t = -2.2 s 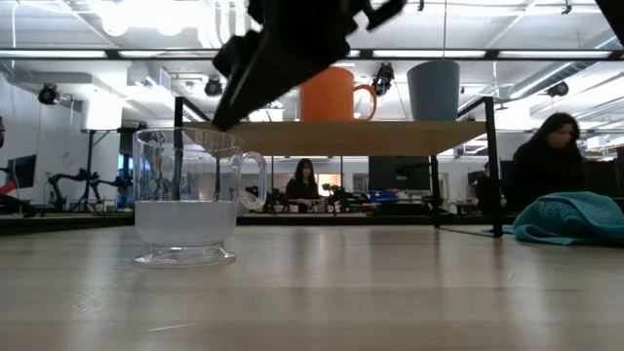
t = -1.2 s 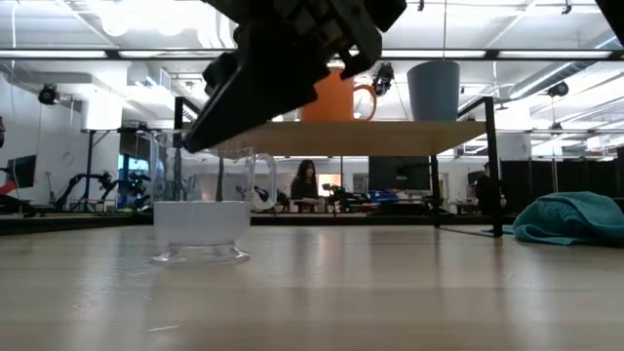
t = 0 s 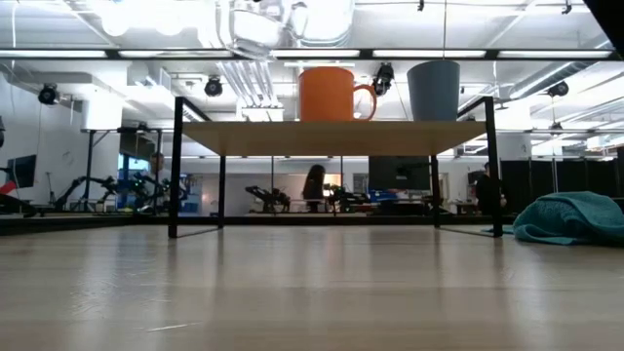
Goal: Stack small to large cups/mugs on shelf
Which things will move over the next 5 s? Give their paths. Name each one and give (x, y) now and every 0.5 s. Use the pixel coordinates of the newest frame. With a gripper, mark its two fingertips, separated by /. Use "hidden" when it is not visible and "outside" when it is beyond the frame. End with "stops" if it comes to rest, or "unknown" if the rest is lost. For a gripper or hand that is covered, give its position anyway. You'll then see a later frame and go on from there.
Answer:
clear glass mug: (260, 20) (270, 52) (273, 77) (273, 91) (272, 92) (275, 97) (270, 98) (272, 98) (274, 97) (272, 93) (270, 91)
orange mug: (331, 96) (331, 96) (338, 96) (342, 96) stops
robot's right gripper: outside (259, 38)/(259, 38) (259, 78)/(259, 78) (262, 83)/(262, 84) (262, 84)/(261, 85) (264, 90)/(264, 90) (255, 93)/(255, 94) (270, 97)/(270, 98) (265, 93)/(265, 93) (258, 82)/(258, 83) (258, 82)/(258, 82)

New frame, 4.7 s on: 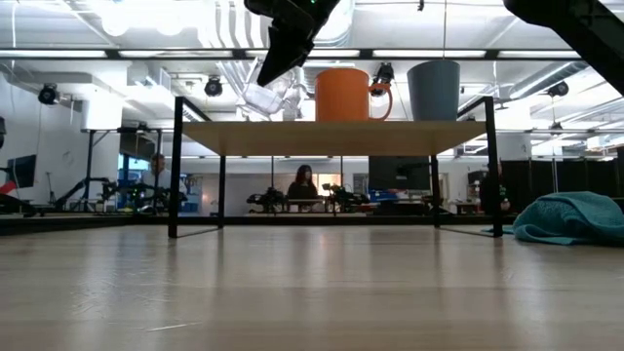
clear glass mug: (271, 92) (267, 88) (261, 84) (260, 83) (258, 82) (261, 85) (276, 94) (285, 100) (282, 101) stops
robot's right gripper: (259, 83)/(259, 83) (254, 79)/(255, 80) (243, 70)/(244, 71) (243, 70)/(243, 71) (242, 69)/(243, 70) (249, 76)/(249, 76) (274, 94)/(274, 95) (276, 96)/(277, 96) (271, 90)/(272, 92) stops

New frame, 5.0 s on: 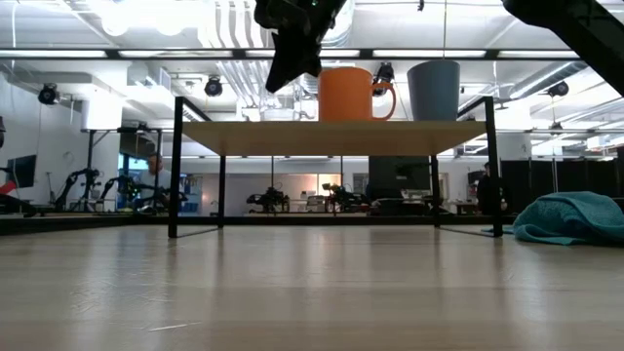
robot's left gripper: outside outside outside outside outside outside outside (169, 35)/(167, 24) (169, 52)/(166, 41) (167, 49)/(164, 37) (167, 64)/(164, 53)
robot's right gripper: (268, 89)/(269, 90) (275, 56)/(276, 57) outside outside outside outside outside outside outside outside outside

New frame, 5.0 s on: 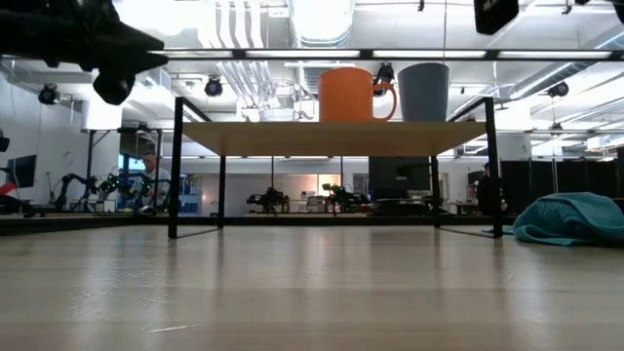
robot's left gripper: (167, 64)/(164, 53) (173, 86)/(169, 76) (171, 112)/(167, 103) (172, 112)/(168, 105) (174, 126)/(170, 120) stops
robot's right gripper: outside outside (496, 27)/(493, 30) (506, 68)/(502, 70) (509, 93)/(506, 95) (509, 93)/(506, 95) (510, 71)/(506, 73) outside outside stops

